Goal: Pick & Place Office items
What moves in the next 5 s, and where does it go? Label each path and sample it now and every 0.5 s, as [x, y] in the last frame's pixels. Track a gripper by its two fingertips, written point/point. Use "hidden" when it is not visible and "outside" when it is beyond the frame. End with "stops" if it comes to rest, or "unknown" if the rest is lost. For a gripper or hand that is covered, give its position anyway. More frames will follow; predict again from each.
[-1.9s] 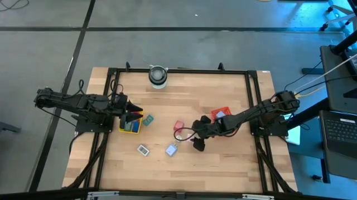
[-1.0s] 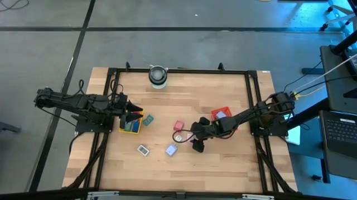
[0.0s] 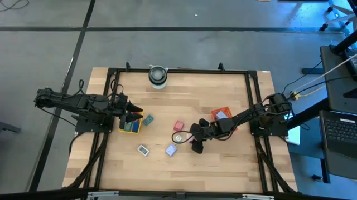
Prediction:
pale pink charger: [191, 138] [190, 135] [189, 133] [198, 109] [213, 98] [218, 99] [219, 103] [221, 116] [223, 122] [225, 125] [225, 125]
robot's left gripper: [143, 111]/[143, 116] [143, 111]/[143, 116] [142, 106]/[141, 112] [135, 98]/[134, 105] [133, 96]/[132, 103] [138, 95]/[138, 103] [141, 96]/[142, 103] [143, 94]/[143, 101] [146, 94]/[146, 100] [146, 95]/[146, 101] [147, 97]/[146, 103]
robot's right gripper: [190, 142]/[192, 134] [190, 142]/[192, 135] [188, 139]/[190, 132] [193, 114]/[196, 107] [214, 101]/[218, 94] [217, 104]/[220, 98] [219, 107]/[222, 102] [221, 118]/[225, 115] [224, 125]/[229, 120] [226, 129]/[232, 124] [226, 130]/[232, 124]

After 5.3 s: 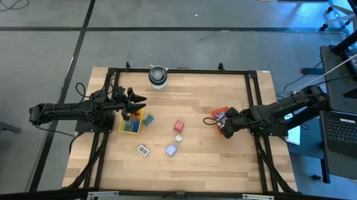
robot's right gripper: [225, 129]/[232, 122] [222, 124]/[229, 118] [211, 113]/[215, 104] [196, 113]/[197, 102] [186, 119]/[183, 108] [183, 132]/[177, 122] [180, 133]/[174, 124] [180, 131]/[174, 122] [183, 131]/[178, 122] [183, 131]/[178, 122] [182, 129]/[181, 126]

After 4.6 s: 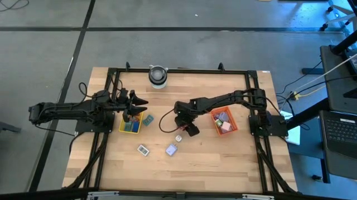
red charger: [182, 126] [182, 124] [181, 106] [194, 88] [213, 88] [222, 95] [221, 100] [221, 106] [220, 113] [218, 117] [218, 117]
robot's left gripper: [148, 103]/[147, 108] [148, 102]/[147, 108] [146, 100]/[145, 106] [139, 95]/[138, 102] [135, 93]/[135, 100] [136, 90]/[136, 98] [138, 95]/[137, 102] [138, 96]/[137, 102] stops
robot's right gripper: [183, 130]/[180, 123] [181, 128]/[180, 125] [176, 112]/[175, 107] [189, 90]/[189, 85] [212, 92]/[213, 88] [218, 98]/[219, 94] [217, 103]/[219, 100] [220, 107]/[222, 105] [217, 116]/[219, 114] [215, 119]/[218, 116] [213, 119]/[219, 115]

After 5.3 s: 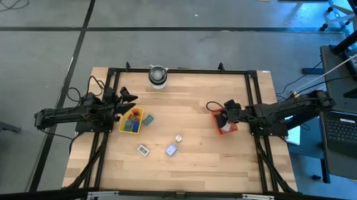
robot's left gripper: [138, 97]/[136, 103] [138, 97]/[136, 103] [138, 97]/[136, 103] [140, 100]/[137, 106] [140, 97]/[138, 103] [144, 99]/[143, 105] [145, 101]/[144, 107] stops
robot's right gripper: [214, 115]/[220, 112] [216, 112]/[222, 108] [214, 104]/[221, 99] [206, 105]/[210, 98] [204, 110]/[206, 102] [196, 122]/[198, 115] [185, 138]/[187, 130] [180, 143]/[182, 134] [178, 141]/[181, 132] [177, 143]/[180, 135] [176, 142]/[179, 135]

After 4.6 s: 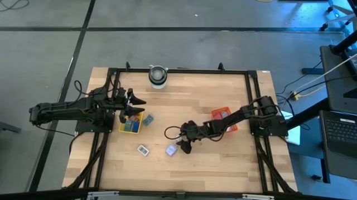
small white charger: [178, 138] [178, 138] [178, 136] [179, 133] [199, 120] [217, 111] [223, 116] stops
robot's left gripper: [146, 103]/[145, 109] [146, 103]/[145, 109] [146, 103]/[145, 109] [146, 103]/[144, 109] [136, 101]/[133, 108] [143, 102]/[142, 108] [151, 107]/[150, 112] [154, 110]/[154, 116] [153, 109]/[153, 115] [152, 108]/[153, 113] [150, 102]/[152, 109]
robot's right gripper: [176, 143]/[180, 135] [176, 142]/[179, 135] [176, 140]/[178, 136] [177, 136]/[179, 132] [194, 111]/[196, 107] [214, 115]/[217, 112] [223, 120]/[226, 117] [227, 120]/[231, 118] [226, 122]/[230, 119] [223, 123]/[231, 118] [223, 120]/[230, 115]

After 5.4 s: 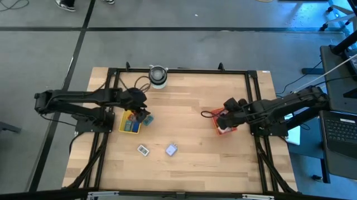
teal block: [148, 120] hidden hidden hidden hidden hidden hidden hidden [136, 113] [132, 116] hidden
robot's left gripper: [147, 107]/[150, 113] [149, 114]/[152, 120] [148, 115]/[151, 122] [147, 118]/[150, 125] [147, 119]/[150, 124] [148, 120]/[150, 124] [159, 110]/[161, 115] [144, 98]/[147, 102] [134, 114]/[136, 118] [128, 118]/[132, 122] [128, 120]/[131, 124]
robot's right gripper: [220, 115]/[227, 109] [217, 110]/[224, 103] [215, 113]/[222, 105] [215, 115]/[221, 107] [213, 116]/[220, 108] [213, 116]/[219, 108] [213, 117]/[219, 109] [212, 117]/[218, 109] [210, 118]/[216, 110] stops

